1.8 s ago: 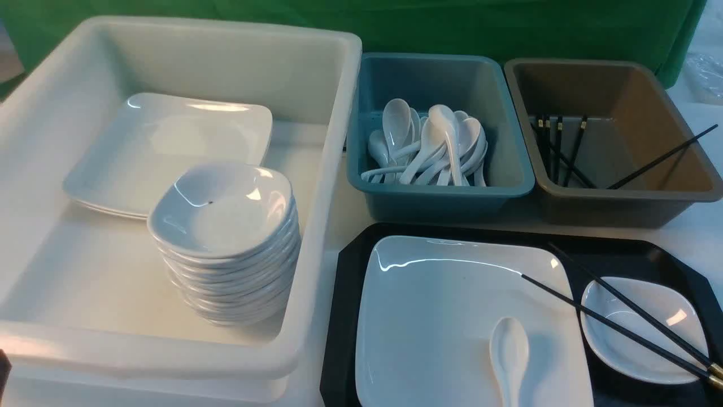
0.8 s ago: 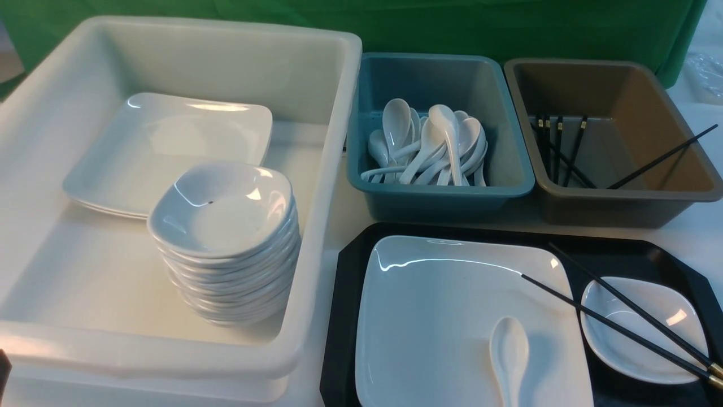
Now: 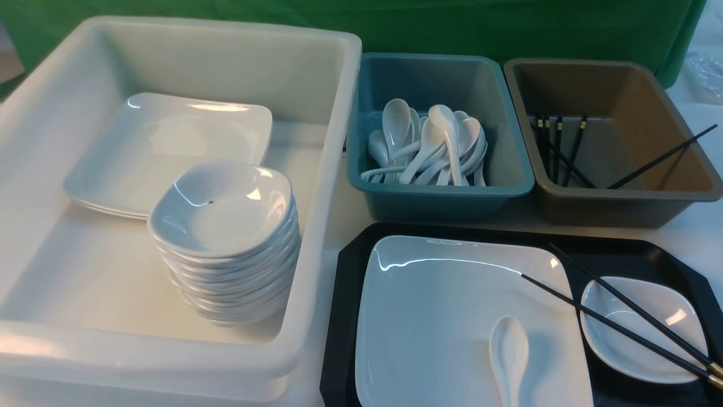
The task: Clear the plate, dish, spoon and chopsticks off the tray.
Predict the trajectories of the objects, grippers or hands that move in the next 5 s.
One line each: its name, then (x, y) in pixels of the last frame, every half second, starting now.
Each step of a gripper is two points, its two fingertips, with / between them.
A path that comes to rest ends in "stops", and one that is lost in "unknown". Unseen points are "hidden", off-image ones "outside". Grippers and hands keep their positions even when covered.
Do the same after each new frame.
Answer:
black chopstick: (626, 330) (626, 330) (626, 330) (626, 330) (626, 330) (627, 330) (633, 325) (633, 287) (605, 202) (577, 118) (575, 142)
black chopstick: (639, 310) (639, 310) (639, 310) (639, 310) (639, 310) (639, 310) (642, 312) (637, 284) (609, 201) (582, 118) (578, 142)
black chopstick: (661, 158) (661, 158) (661, 158) (661, 158) (661, 158) (661, 158) (661, 158) (661, 158) (661, 158) (661, 158) (603, 154)
robot's left gripper: outside (180, 181)/(182, 182) (203, 197)/(205, 198) (195, 194)/(198, 196) (155, 258)/(157, 261) (151, 259)/(153, 261) (152, 260)/(154, 262) (151, 257)/(153, 259) (93, 94)/(96, 96) (119, 132)/(122, 135) (131, 180)/(134, 182)
robot's right gripper: outside outside outside (670, 301)/(707, 286) (654, 349)/(696, 320) (631, 346)/(671, 318) (627, 348)/(656, 326) (653, 322)/(662, 315) (603, 114)/(613, 115) (578, 96)/(596, 104) (620, 134)/(648, 131)

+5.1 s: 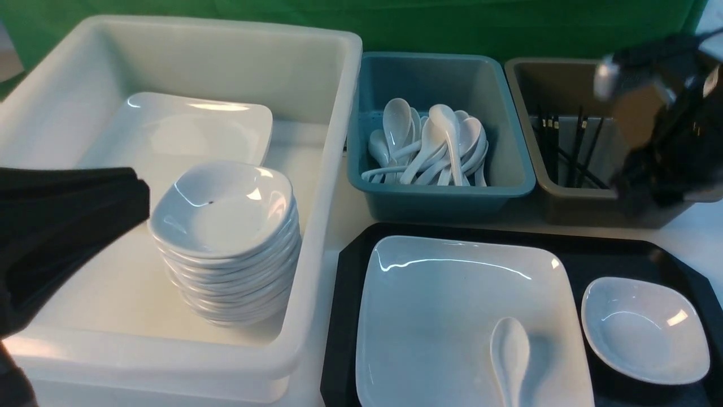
small white dish: (645, 330) (645, 330) (645, 330) (662, 314) (374, 175) (221, 206) stops
robot's left gripper: (136, 193)/(138, 196) (136, 196)/(138, 199) (139, 204)/(141, 206) (142, 214)/(145, 217) (8, 183)/(11, 185) outside outside (189, 282)/(191, 284) (489, 372)/(492, 374) (504, 392)/outside (490, 386)/(520, 406)
robot's right gripper: (626, 201)/(653, 191) (625, 374)/(659, 338) (609, 382)/(635, 345) (633, 332)/(637, 327) (384, 190)/(388, 183) (208, 213)/(210, 206) (233, 240)/(247, 183) (547, 201)/(556, 190) outside outside outside

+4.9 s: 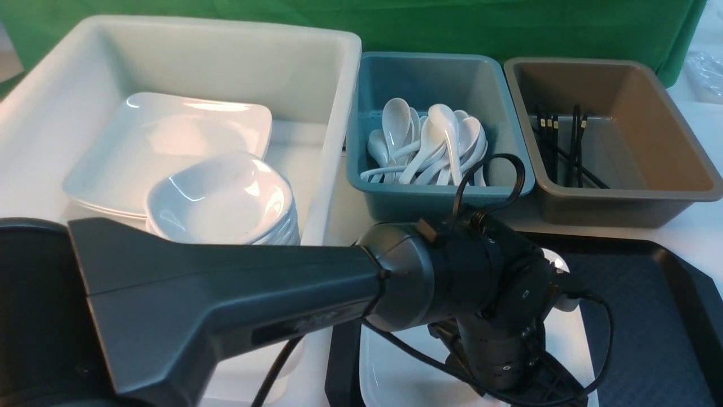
white square plate: (476, 332) (476, 332) (476, 332) (476, 332) (476, 332) (476, 332) (476, 332) (473, 331) (472, 314) (487, 330) (528, 280)
white soup spoon: hidden hidden (502, 77) (421, 127) hidden (418, 139) stops
robot's left gripper: (490, 389)/outside (486, 387)/(499, 399) (475, 116)/(488, 124) (414, 96)/(448, 112) (419, 192)/(421, 196) (381, 379)/outside (393, 375)/outside (390, 383)/outside (399, 381)/(392, 400) (437, 381)/(436, 384) (462, 351)/(462, 355)

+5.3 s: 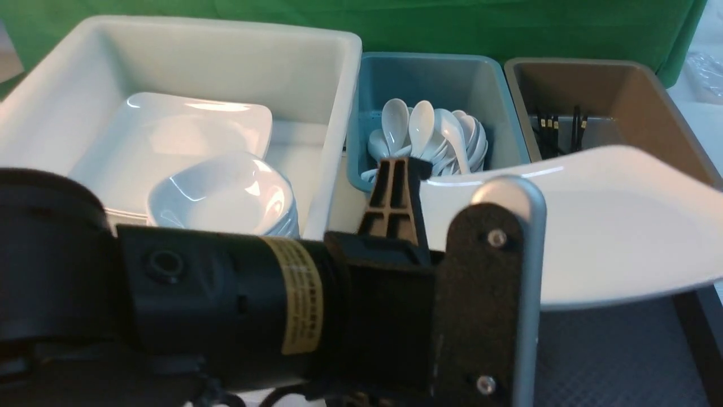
white square plate: (559, 230) (361, 72) (166, 82) (158, 128) (158, 127) (161, 130) (167, 141) (165, 148) stops
robot's left gripper: (480, 304)/(480, 308) (290, 75)/(291, 79) (164, 115)/(166, 118) (180, 129)/(182, 132) (192, 136)/(194, 138) (196, 120)/(208, 132) (223, 127)/(229, 132) (226, 118)/(227, 119) (152, 37)/(154, 38) (23, 195)/(26, 195) (44, 247)/(46, 248)
robot's right gripper: outside outside (685, 249)/(688, 247) (645, 300)/(647, 298) (640, 319)/(642, 317) (640, 323)/(642, 319) (644, 334)/(647, 330) stops

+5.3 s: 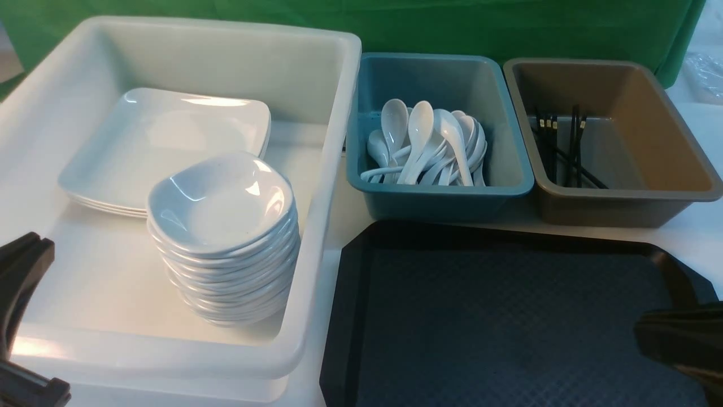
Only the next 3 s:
robot's left gripper: (43, 248)/(46, 249) (43, 248)/(46, 250) (45, 251)/(48, 253) (45, 251)/(48, 253) outside outside outside
robot's right gripper: (643, 333)/(648, 327) outside outside outside outside stops

